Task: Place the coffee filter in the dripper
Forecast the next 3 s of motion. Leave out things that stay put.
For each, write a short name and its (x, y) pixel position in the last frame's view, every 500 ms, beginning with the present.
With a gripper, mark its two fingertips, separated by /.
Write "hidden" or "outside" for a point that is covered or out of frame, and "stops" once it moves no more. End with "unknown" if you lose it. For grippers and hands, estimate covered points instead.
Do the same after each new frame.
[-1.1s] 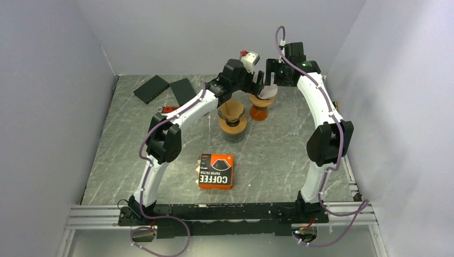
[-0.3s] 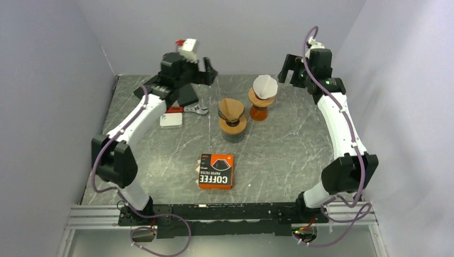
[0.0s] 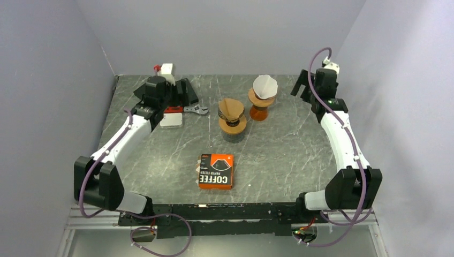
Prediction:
robot's left gripper: (170, 94)/(190, 94) (151, 132)/(172, 129) (146, 132)/(166, 132) (143, 128)/(162, 128) (135, 131)/(154, 126) (135, 130)/(154, 126) unknown
robot's right gripper: (296, 89)/(316, 96) (306, 124)/(324, 136) (305, 132)/(322, 143) (305, 129)/(323, 139) (293, 125)/(312, 130) (293, 125)/(312, 130) unknown

